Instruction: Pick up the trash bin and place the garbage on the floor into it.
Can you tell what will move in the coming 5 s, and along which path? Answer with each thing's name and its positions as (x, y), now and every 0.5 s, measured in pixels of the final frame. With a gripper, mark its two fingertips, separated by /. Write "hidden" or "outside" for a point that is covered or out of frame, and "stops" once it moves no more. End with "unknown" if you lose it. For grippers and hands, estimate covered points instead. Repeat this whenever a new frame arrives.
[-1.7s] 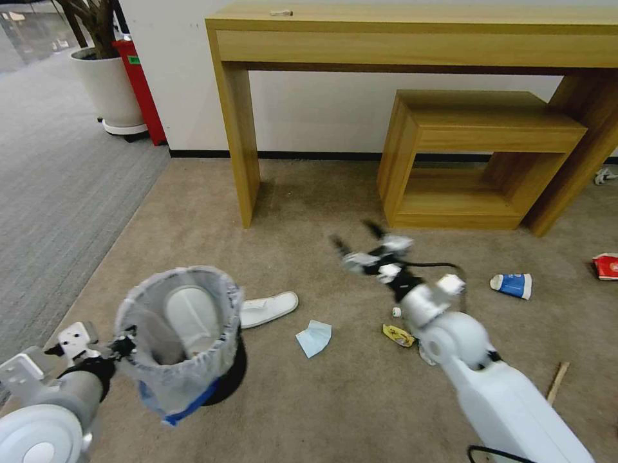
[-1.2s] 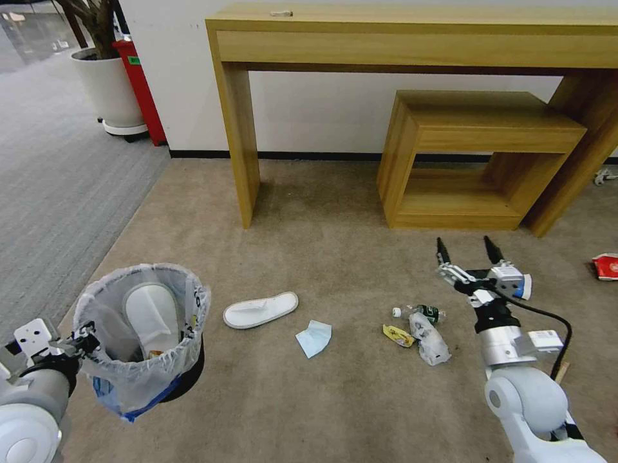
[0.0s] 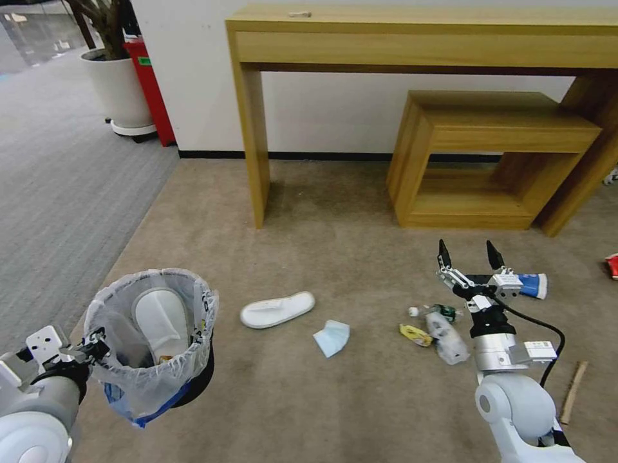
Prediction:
trash bin with plastic liner: (151, 344) (148, 346) (146, 348) (147, 349) (148, 349) (147, 349) (148, 352) (147, 356) (146, 360) stops
light blue face mask: (332, 338) (338, 341) (344, 345) (349, 382) (353, 427) (353, 434) stops
white slipper: (277, 311) (282, 313) (288, 316) (287, 348) (285, 388) (285, 394) stops
crumpled white plastic bag: (447, 339) (454, 342) (460, 346) (477, 383) (495, 428) (498, 435) (498, 435) hidden hidden hidden (498, 435)
plastic bottle with green label: (436, 313) (442, 316) (448, 319) (462, 352) (479, 393) (481, 398) stops
robot's left gripper: (102, 332)/(103, 331) (101, 333)/(103, 332) (96, 336)/(97, 335) (99, 335)/(101, 334) (99, 336)/(101, 335) (96, 337)/(98, 336) (98, 340)/(99, 339) (96, 344)/(98, 343) (97, 351)/(99, 350) stops
robot's right gripper: (488, 243)/(441, 243) (484, 240)/(438, 240) (480, 239)/(435, 241) (484, 238)/(438, 239) (483, 237)/(436, 238) (434, 273)/(395, 292) (399, 319)/(373, 348) (383, 364)/(367, 398) (374, 383)/(361, 419) (369, 402)/(361, 438) (361, 414)/(356, 432)

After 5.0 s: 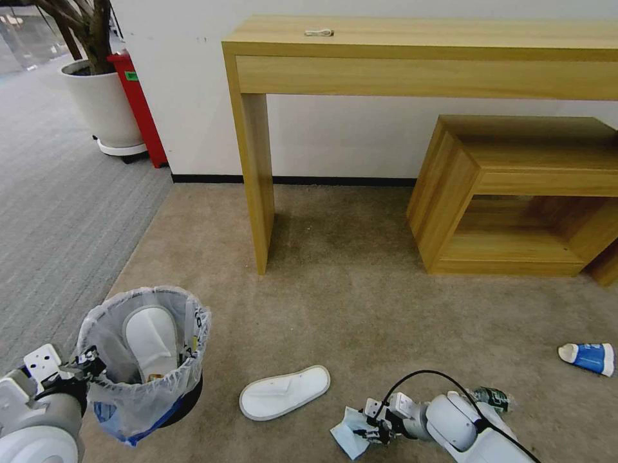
trash bin with plastic liner: (144, 362) (153, 361) (162, 361) (177, 358) (181, 354) (173, 353) (161, 353) (152, 351) stops
light blue face mask: (353, 432) (320, 375) (287, 319) (227, 298) (191, 330) (193, 362) (179, 364) (170, 363) stops
robot's left gripper: (93, 350)/(95, 349) (94, 349)/(96, 348) (106, 346)/(107, 345) (136, 344)/(138, 343) (136, 338)/(137, 337) (130, 338)/(131, 337) (111, 339)/(113, 338) (100, 337)/(101, 336) stops
robot's right gripper: (361, 414)/(356, 432) (356, 411)/(356, 411) (311, 326)/(311, 326) (240, 287)/(240, 287) (183, 318)/(183, 319) (199, 302)/(191, 328) (264, 305)/(261, 348) (263, 347)/(267, 390) (269, 359)/(275, 397) (276, 374)/(285, 412) (279, 377)/(287, 415)

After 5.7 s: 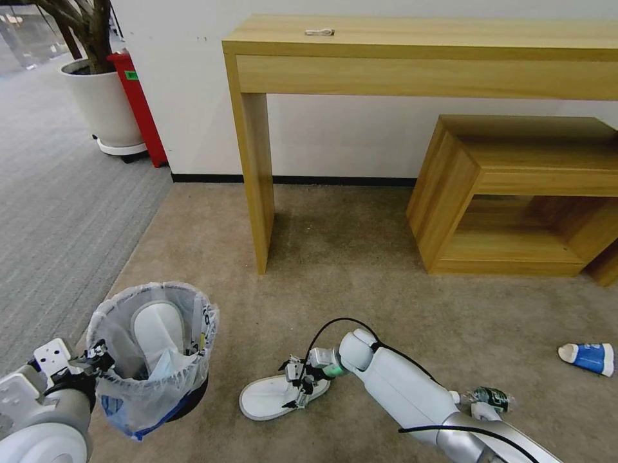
trash bin with plastic liner: (153, 357) (153, 357) (155, 356) (158, 357) (165, 359) (184, 357) (190, 348) (187, 348) (182, 345) (178, 339) (173, 329)
light blue face mask: (171, 367) (171, 367) (174, 366) (176, 367) (183, 369) (202, 365) (210, 358) (207, 359) (197, 357) (192, 352) (185, 343)
white slipper: (285, 394) (284, 391) (277, 372) (272, 337) (253, 302) (167, 277) (147, 312) (182, 340) (175, 331) (171, 326) (166, 319)
robot's left gripper: (101, 344)/(102, 343) (103, 344)/(105, 343) (104, 343)/(106, 342) (108, 342)/(110, 341) (118, 343)/(119, 343) (138, 339)/(140, 338) (144, 333)/(146, 332) (142, 332)/(144, 331) (132, 332)/(134, 331) (133, 327)/(135, 326) (123, 315)/(125, 314)
robot's right gripper: (281, 370)/(285, 407) (279, 379)/(281, 397) (278, 377)/(278, 378) (296, 333)/(296, 333) (259, 291)/(259, 291) (172, 287)/(172, 287) (157, 313)/(157, 313) (167, 293)/(161, 313) (242, 217)/(220, 248) (435, 197)/(392, 217) (572, 216)/(505, 218)

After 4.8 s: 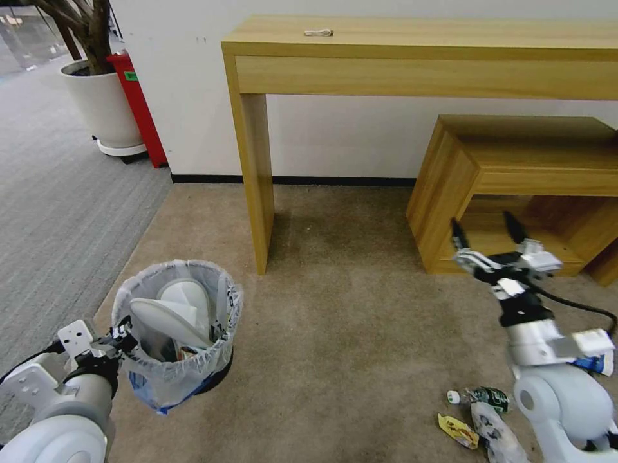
trash bin with plastic liner: (177, 334) (168, 322) stops
light blue face mask: (189, 347) (179, 337) stops
white slipper: (170, 322) (161, 313) stops
crumpled white plastic bag: (498, 435) (498, 435) (497, 434) (468, 413) (424, 389) (371, 365) (330, 352) (316, 351) (311, 365) (311, 387) (312, 410)
plastic bottle with green label: (481, 398) (481, 398) (480, 397) (449, 377) (404, 358) (350, 341) (308, 333) (294, 333) (287, 346) (286, 367) (285, 388)
robot's left gripper: (127, 320)/(129, 319) (116, 311)/(118, 310) stops
robot's right gripper: (510, 214)/(457, 221) (597, 229)/(527, 225) (595, 228)/(527, 223) (607, 228)/(539, 221) (605, 227)/(537, 219) (596, 228)/(528, 221) (593, 230)/(527, 223) (590, 232)/(524, 225) (589, 232)/(523, 225) (590, 232)/(523, 226) (583, 231)/(518, 224)

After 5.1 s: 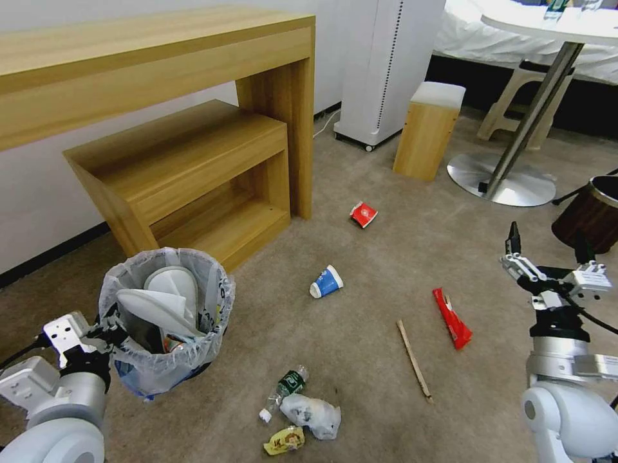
trash bin with plastic liner: (168, 321) (168, 326) (167, 330) (165, 336) (160, 339) (157, 339) (158, 339) (158, 338) (159, 336) (163, 338) (168, 338)
light blue face mask: (177, 335) (176, 339) (174, 344) (172, 349) (166, 352) (163, 351) (165, 352) (164, 351) (165, 350) (170, 351) (175, 351)
white slipper: (159, 313) (159, 317) (158, 322) (156, 328) (151, 330) (149, 330) (149, 331) (149, 330) (150, 329) (154, 331) (159, 330)
crumpled white plastic bag: (312, 415) (312, 413) (312, 412) (312, 411) (312, 411) (312, 411) (313, 410) (314, 408) (299, 368) (263, 304) (216, 282)
robot's left gripper: (114, 308)/(116, 307) (113, 309)/(114, 308) (114, 312)/(116, 311) (109, 319)/(111, 319) (106, 323)/(107, 323) (104, 323)/(106, 322) (101, 324)/(103, 323) (104, 323)/(106, 322) (104, 321)/(106, 320) (108, 322)/(110, 322) (115, 320)/(117, 320)
robot's right gripper: (580, 231)/(515, 225) (467, 260)/(420, 265) (402, 300)/(366, 314) (362, 337)/(337, 358) (319, 360)/(299, 385) (312, 380)/(291, 406) (309, 386)/(295, 403) (309, 397)/(308, 399) (295, 357)/(295, 357) (274, 289)/(274, 290) (208, 264)/(208, 264)

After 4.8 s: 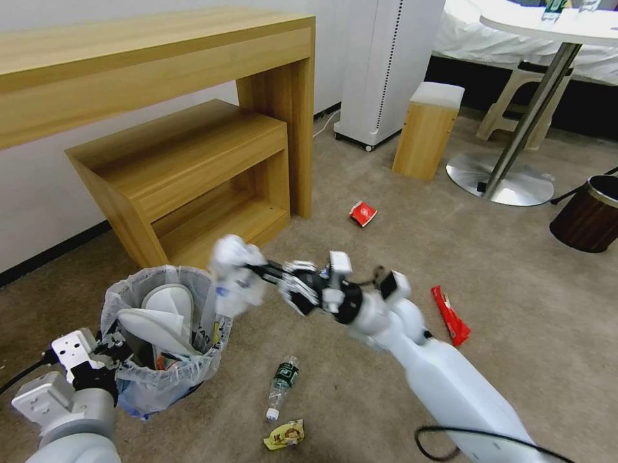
trash bin with plastic liner: (167, 340) (170, 335) (171, 337) (168, 335) (167, 339) (169, 348) (171, 357) (169, 356) (164, 351) (161, 349) (158, 347)
white slipper: (158, 333) (160, 327) (160, 330) (158, 329) (158, 332) (161, 339) (164, 347) (160, 345) (155, 342) (152, 341) (150, 340)
crumpled white plastic bag: (237, 276) (185, 291) (192, 313) (199, 320) (203, 323) (205, 330) (206, 336) (203, 334) (200, 330) (196, 327) (194, 326)
robot's left gripper: (114, 324)/(116, 323) (114, 318)/(116, 317) (114, 319)/(116, 319) (114, 322)/(116, 321) (116, 323)/(118, 322) (124, 326)/(126, 325) (119, 340)/(121, 339) (117, 343)/(119, 342) (109, 338)/(111, 336) stops
robot's right gripper: (242, 262)/(242, 262) (190, 278)/(190, 278) (186, 293)/(185, 301) (212, 269)/(203, 300) (283, 262)/(262, 299) (342, 299)/(309, 323) (339, 337)/(308, 361) (321, 380)/(301, 414) (303, 385)/(297, 424) (282, 397)/(284, 439) (286, 412)/(288, 455)

